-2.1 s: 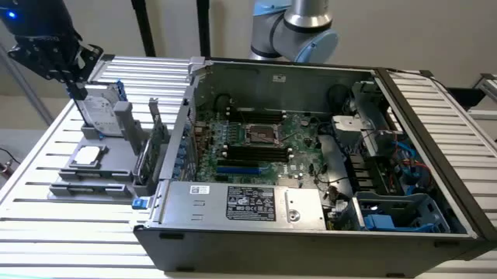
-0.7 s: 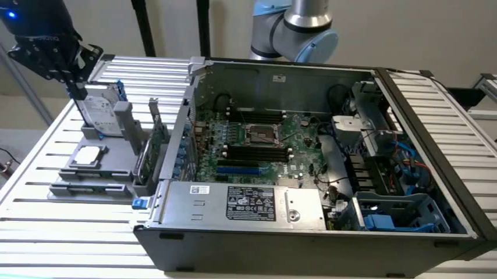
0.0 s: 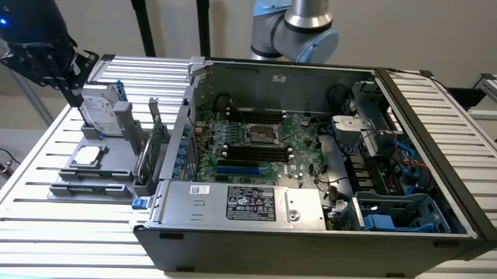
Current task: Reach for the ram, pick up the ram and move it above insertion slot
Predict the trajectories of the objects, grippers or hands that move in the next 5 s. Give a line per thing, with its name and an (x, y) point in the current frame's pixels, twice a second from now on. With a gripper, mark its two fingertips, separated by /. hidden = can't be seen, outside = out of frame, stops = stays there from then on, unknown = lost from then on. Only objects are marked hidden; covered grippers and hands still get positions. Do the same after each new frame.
gripper: (71, 104)/(71, 104) (68, 114)/(67, 114) (64, 122)/(64, 122) (61, 123)/(60, 123) stops

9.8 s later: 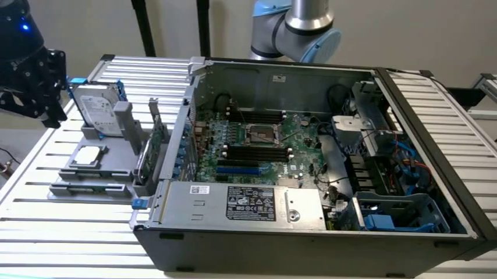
gripper: (58, 123)/(54, 130) (60, 122)/(53, 134) (62, 126)/(56, 139) (65, 130)/(58, 143) (67, 134)/(61, 147) (69, 138)/(63, 151) (71, 142)/(65, 155) (72, 147)/(67, 160) (74, 152)/(69, 165) (75, 157)/(70, 170) (77, 162)/(72, 174)

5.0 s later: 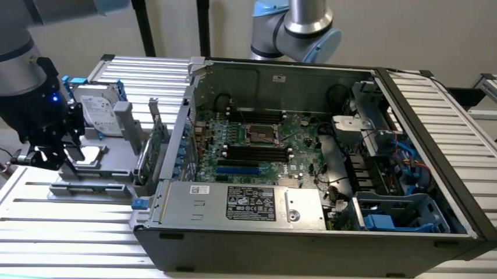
gripper: (77, 162)/(72, 174) (79, 166)/(74, 179) (80, 170)/(76, 182) (82, 173)/(78, 185) (84, 175)/(80, 188) (85, 178)/(82, 190) (87, 179)/(84, 192) (89, 181)/(86, 193) stops

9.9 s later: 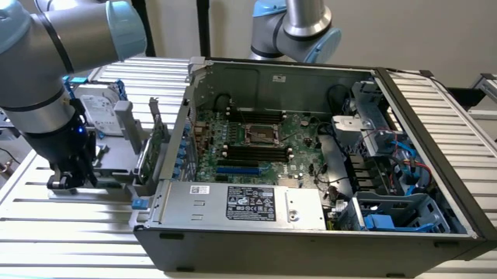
green RAM stick: (86, 184) (82, 179) (78, 173) (74, 167) (75, 158) (75, 150) (73, 141) (74, 131) (79, 122) (91, 116) (98, 112)
gripper: (89, 185)/(89, 186) (86, 181)/(86, 182) (82, 175)/(82, 176) (79, 168)/(79, 170) (79, 160)/(79, 162) (80, 152)/(80, 153) (82, 143)/(81, 144) (84, 132)/(84, 134) (89, 121)/(88, 123) (102, 113)/(101, 114) (117, 109)/(117, 111)

